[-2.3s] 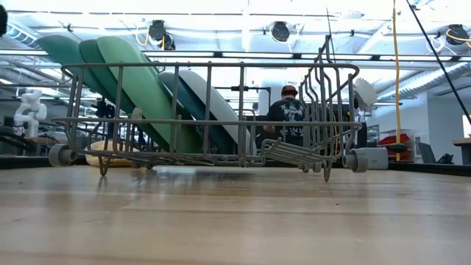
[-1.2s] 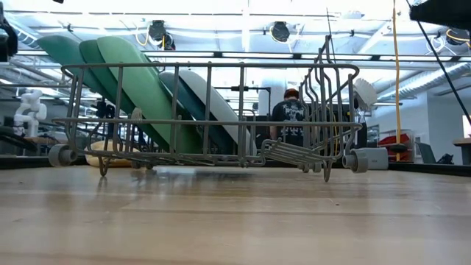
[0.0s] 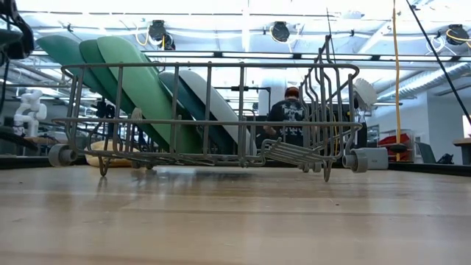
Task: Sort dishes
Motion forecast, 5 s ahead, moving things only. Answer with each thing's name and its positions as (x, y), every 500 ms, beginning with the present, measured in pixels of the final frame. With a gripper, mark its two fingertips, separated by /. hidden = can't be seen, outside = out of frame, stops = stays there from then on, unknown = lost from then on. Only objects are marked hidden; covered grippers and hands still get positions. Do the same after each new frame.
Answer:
gray wire dish rack: (210, 118) (210, 118) (210, 118) (210, 118) (210, 118) (210, 118) (212, 117) (233, 113) (291, 105) (308, 108) (291, 107)
large teal plate: (102, 90) (102, 90) (102, 90) (102, 90) (102, 90) (102, 90) (97, 84) (89, 59) (129, 48) (149, 58) (130, 57)
dark green plate: (131, 96) (131, 96) (131, 96) (131, 96) (131, 96) (131, 96) (130, 92) (142, 76) (200, 66) (204, 73) (179, 72)
light green plate: (149, 94) (149, 94) (149, 94) (149, 94) (149, 94) (149, 94) (150, 91) (165, 76) (223, 66) (226, 72) (201, 71)
robot's right gripper: outside outside outside outside outside (300, 44)/(312, 54) (304, 76)/(316, 81) (312, 79)/(314, 80) (344, 82)/(345, 82) (378, 80)/(380, 80) (352, 75)/(361, 77)

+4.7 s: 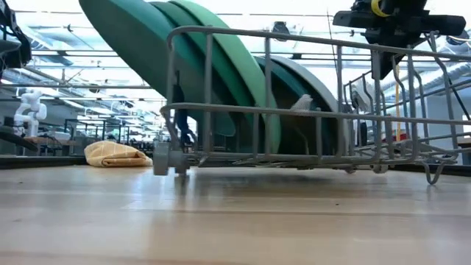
gray wire dish rack: (315, 110) (289, 107) (283, 107) (284, 107) (285, 107) (301, 108) (312, 109) stops
large teal plate: (157, 63) (128, 56) (124, 56) (125, 56) (125, 56) (142, 60) (154, 63) (157, 64) (164, 65) (172, 66) (173, 66)
dark green plate: (206, 76) (177, 72) (173, 71) (174, 71) (175, 71) (190, 74) (201, 77) (203, 76) (204, 75) stops
light green plate: (227, 75) (199, 71) (194, 71) (195, 71) (196, 71) (211, 74) (222, 76) (223, 76) stops
robot's left gripper: outside outside outside outside outside outside outside outside (80, 28)/(79, 27) (121, 24)/(121, 23) (142, 70)/(142, 69)
robot's right gripper: (377, 80)/(379, 80) (340, 69)/(355, 73) (314, 46)/(329, 50) (299, 57)/(299, 57) (317, 112)/(317, 112) (341, 119)/(341, 119) (334, 117)/(334, 117) (256, 41)/(257, 42) (247, 12)/(247, 12) (231, 8)/(231, 8) (211, 7)/(211, 7)

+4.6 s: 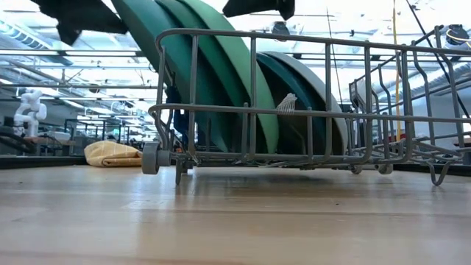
gray wire dish rack: (313, 109) (313, 109) (313, 109) (313, 109) (316, 109) (322, 109) (328, 109) stops
large teal plate: (173, 66) (173, 66) (173, 66) (174, 66) (176, 66) (181, 65) (186, 65) stops
dark green plate: (205, 74) (205, 74) (205, 74) (206, 74) (208, 73) (212, 73) (217, 73) stops
light green plate: (225, 74) (225, 74) (225, 74) (225, 74) (228, 73) (233, 73) (238, 73) stops
robot's left gripper: (129, 31)/(129, 30) (141, 66)/(141, 66) (100, 54)/(100, 54) (113, 2)/(113, 1) (134, 18)/(134, 17) outside outside outside (98, 17)/(98, 16) (88, 49)/(88, 49) (99, 82)/(98, 82)
robot's right gripper: (226, 14)/(226, 14) outside outside outside outside outside (303, 1)/(303, 1) (361, 46)/(360, 48) (372, 31)/(372, 31) (367, 39)/(367, 39) (340, 58)/(340, 58)

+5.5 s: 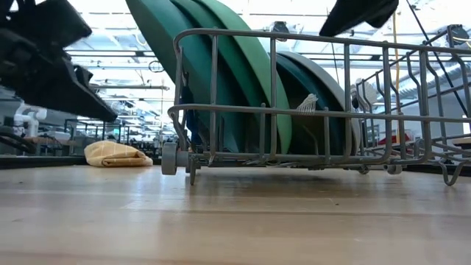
gray wire dish rack: (328, 109) (328, 109) (328, 109) (328, 109) (323, 110) (299, 110) (281, 110) (272, 110) (269, 110) (261, 110) (260, 110)
large teal plate: (186, 65) (186, 65) (186, 65) (186, 65) (182, 68) (158, 72) (140, 75) (132, 76) (130, 76) (124, 76) (122, 76)
dark green plate: (217, 73) (217, 73) (217, 73) (217, 73) (213, 74) (191, 78) (174, 80) (166, 81) (163, 81) (157, 81) (155, 81)
light green plate: (238, 73) (238, 73) (238, 73) (238, 73) (234, 74) (212, 77) (196, 79) (188, 79) (185, 79) (179, 79) (177, 79)
robot's left gripper: (115, 119)/(112, 120) (111, 3)/outside (100, 13)/(94, 8) (99, 18)/(93, 13) (99, 18)/(93, 13) (99, 18)/(93, 13) (99, 18)/(93, 12) (102, 45)/(98, 42) (91, 29)/(86, 24) (94, 9)/(90, 4) outside
robot's right gripper: (324, 40)/(324, 40) outside outside (388, 68)/(388, 68) (418, 131)/(418, 131) (417, 145)/(417, 145) (394, 151)/(394, 151) (386, 149)/(386, 149) (372, 122)/(372, 122) (374, 81)/(374, 81) (366, 28)/(366, 28)

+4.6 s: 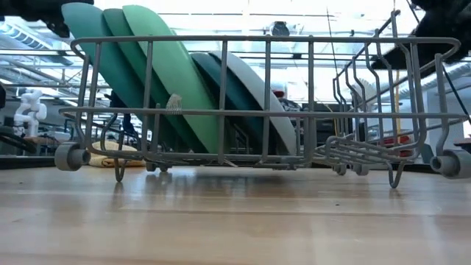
robot's left gripper: outside outside outside (93, 3)/(92, 2) (102, 20)/(102, 20) (102, 22)/(102, 21) (100, 24)/(100, 24) (105, 47)/(104, 47) (107, 55)/(107, 55) stops
robot's right gripper: (373, 69)/(373, 69) (363, 11)/(363, 11) (357, 39)/(357, 39) (360, 55)/(360, 55) (364, 59)/(364, 59) (368, 63)/(368, 63) (372, 64)/(372, 64) (374, 66)/(374, 66) (371, 72)/(371, 72) stops

